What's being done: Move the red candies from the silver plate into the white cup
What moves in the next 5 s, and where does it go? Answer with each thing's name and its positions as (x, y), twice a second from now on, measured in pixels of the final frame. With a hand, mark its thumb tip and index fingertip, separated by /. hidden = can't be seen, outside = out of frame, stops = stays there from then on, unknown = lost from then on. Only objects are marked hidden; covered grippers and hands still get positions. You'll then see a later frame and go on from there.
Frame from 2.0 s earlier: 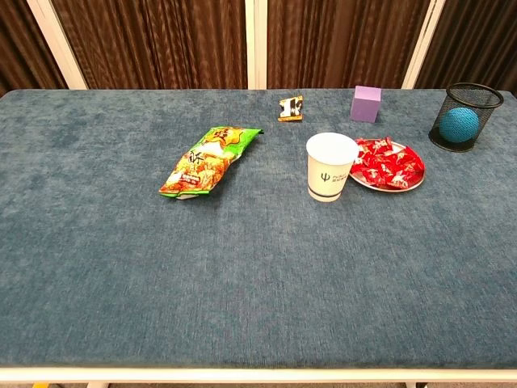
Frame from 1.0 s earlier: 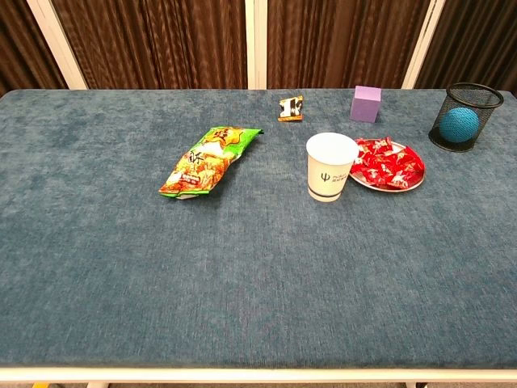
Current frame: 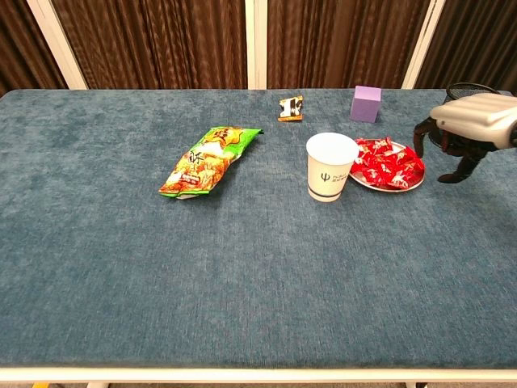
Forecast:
red wrapped candy: (399, 179) (399, 179) (399, 179) (398, 150) (354, 132) hidden hidden hidden hidden hidden hidden
red wrapped candy: (385, 174) (385, 174) (385, 174) (385, 174) (385, 174) (385, 174) (385, 174) (387, 175) (392, 172) (391, 153) (372, 120)
five-fingered robot hand: (439, 179)/(419, 155) (416, 183)/(398, 163) (408, 182)/(396, 169) (410, 152)/(400, 141) (365, 134)/(355, 124) (358, 125)/(338, 104) (396, 151)/(376, 131) (401, 173)/(383, 156) (397, 179)/(384, 166) (393, 160)/(384, 149) (374, 126)/(365, 115)

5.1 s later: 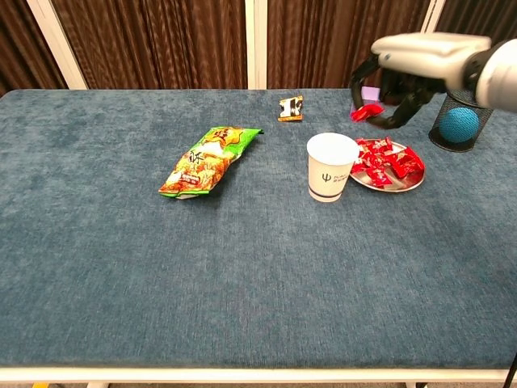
red wrapped candy: (378, 176) (378, 176) (378, 176) (378, 176) (381, 179) (382, 146) (343, 135) hidden hidden hidden hidden
red wrapped candy: (377, 161) (377, 161) (377, 161) (377, 161) (377, 161) (377, 161) (377, 161) (377, 161) (377, 161) (377, 161) (369, 149)
five-fingered robot hand: (368, 120)/(359, 108) (349, 141)/(330, 128) (405, 137)/(383, 118) (397, 179)/(378, 163) (390, 185)/(375, 171) (389, 152)/(377, 140) (351, 141)/(338, 128) (369, 123)/(345, 99) (397, 157)/(380, 137) (387, 168)/(375, 150) (378, 155)/(369, 141)

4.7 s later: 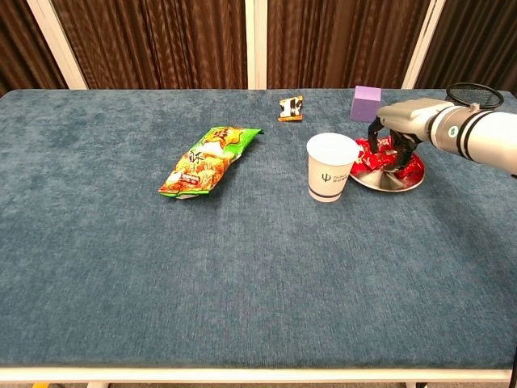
red wrapped candy: (376, 161) (364, 141) (349, 127) (340, 148) (340, 160) stops
red wrapped candy: (358, 163) (358, 163) (358, 163) (358, 163) (358, 163) (358, 163) (358, 164) (358, 162) (358, 131) (341, 135) (328, 157)
five-fingered robot hand: (385, 169)/(375, 152) (373, 146)/(365, 133) (359, 129)/(351, 120) (354, 133)/(338, 116) (370, 143)/(352, 122) (369, 161)/(352, 140) (365, 167)/(350, 146) (364, 166)/(350, 146) (365, 137)/(354, 118) (355, 132)/(341, 115) (375, 130)/(358, 113)

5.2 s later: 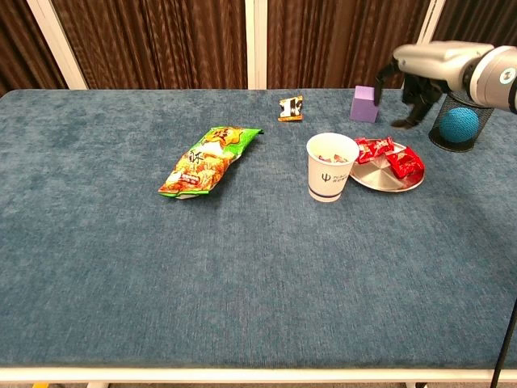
red wrapped candy: (363, 150) (363, 150) (362, 153) (360, 154) (358, 144) (353, 118) (340, 137) (332, 156) stops
five-fingered robot hand: (393, 124)/(376, 104) (386, 153)/(374, 137) (373, 158)/(361, 143) (368, 161)/(357, 145) (361, 152)/(351, 135) (358, 125)/(348, 110) (349, 131)/(335, 119) (383, 124)/(363, 105) (423, 152)/(406, 133) (423, 170)/(408, 154) (419, 175)/(402, 162)

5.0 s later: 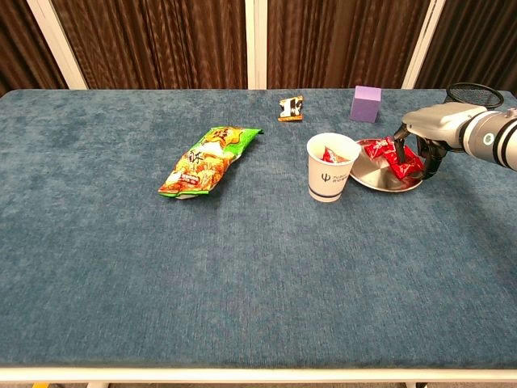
red wrapped candy: (407, 167) (397, 150) (358, 129) (342, 142) (338, 154) stops
red wrapped candy: (399, 157) (399, 157) (399, 157) (399, 157) (399, 157) (399, 157) (399, 157) (390, 153) (358, 123) (340, 123) (335, 139)
five-fingered robot hand: (419, 175)/(402, 162) (403, 154)/(393, 143) (362, 135)/(352, 122) (361, 138)/(349, 123) (401, 125)/(382, 102) (419, 151)/(406, 134) (411, 161)/(398, 147) (396, 155)/(388, 144) (363, 127)/(356, 116) (343, 128)/(335, 116) (340, 130)/(327, 118)

